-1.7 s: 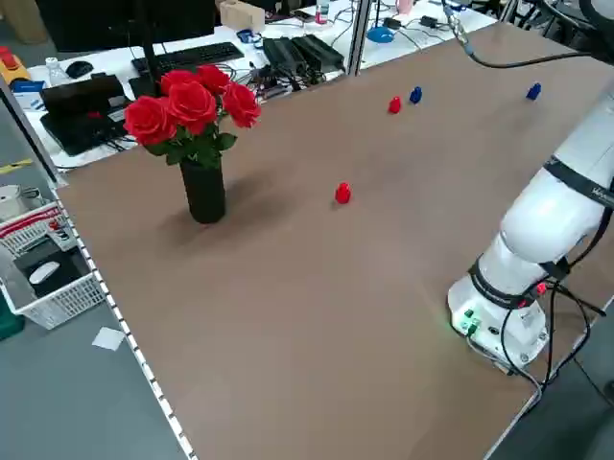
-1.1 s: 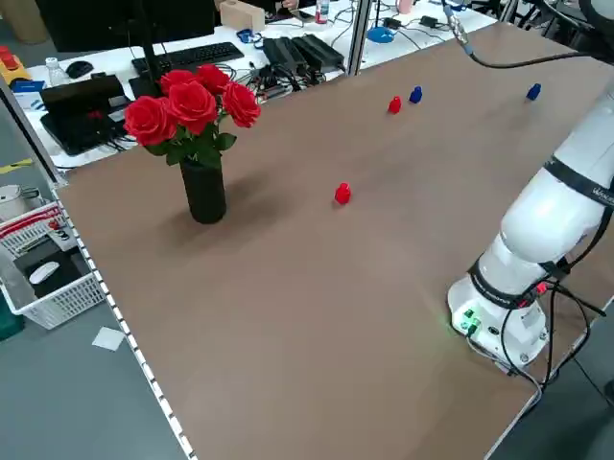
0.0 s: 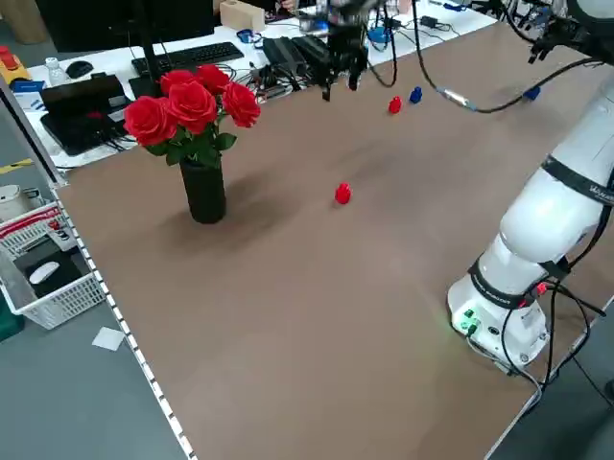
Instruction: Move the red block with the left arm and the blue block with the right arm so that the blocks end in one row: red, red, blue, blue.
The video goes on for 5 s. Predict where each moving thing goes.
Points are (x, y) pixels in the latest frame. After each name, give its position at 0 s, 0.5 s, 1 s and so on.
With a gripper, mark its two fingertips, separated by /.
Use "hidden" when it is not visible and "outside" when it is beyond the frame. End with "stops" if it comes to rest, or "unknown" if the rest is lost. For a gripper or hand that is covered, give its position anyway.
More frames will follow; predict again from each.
red block: (342, 194) (342, 194) (342, 194) (342, 194) (342, 194) (342, 193) (344, 188) (346, 176) (349, 163) (354, 149) (358, 137)
blue block: (533, 91) (533, 91) (533, 91) (533, 91) (531, 91) (530, 90) (525, 88) (513, 87) (501, 85) (490, 84) (480, 85)
left gripper: (326, 101)/(353, 90) (331, 137)/(355, 126) (337, 173)/(357, 162) (338, 184)/(355, 175) (338, 189)/(352, 182) (340, 189)/(350, 184) (342, 185)/(349, 180) (344, 173)/(352, 168) (347, 161)/(354, 157) (352, 146)/(359, 142) (356, 134)/(364, 130)
right gripper: (531, 63)/(542, 59) (531, 73)/(542, 69) (532, 82)/(542, 79) (532, 86)/(540, 83) (531, 87)/(538, 84) (529, 86)/(536, 84) (524, 85)/(531, 83) (512, 83)/(519, 81) (500, 81)/(507, 79) (489, 80)/(496, 79) (478, 81)/(485, 79)

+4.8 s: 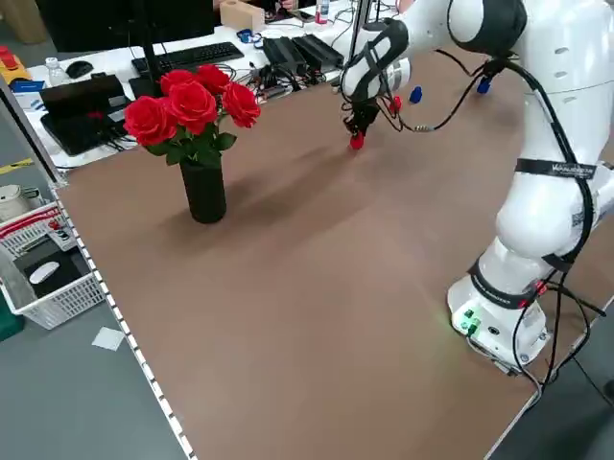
red block: (357, 140) (359, 132) (362, 125) (367, 121) (369, 118) (370, 116) (371, 114) stops
blue block: (484, 84) (474, 85) (464, 85) (454, 85) (449, 85) (444, 85) (440, 85) stops
left gripper: (355, 137)/(363, 133) (358, 129)/(365, 126) (361, 122)/(367, 118) (366, 118)/(373, 114) (368, 116)/(375, 112) (369, 114)/(376, 110) (370, 112)/(377, 109) (366, 102)/(378, 98) (360, 89)/(379, 86) (357, 81)/(380, 79) outside
right gripper: (482, 80)/(489, 79) (472, 81)/(480, 79) (462, 81)/(470, 80) (452, 81)/(460, 80) (447, 81)/(454, 80) (442, 81)/(450, 80) (438, 81)/(446, 80) (437, 78)/(448, 76) (436, 74)/(451, 72) (436, 71)/(453, 69) outside

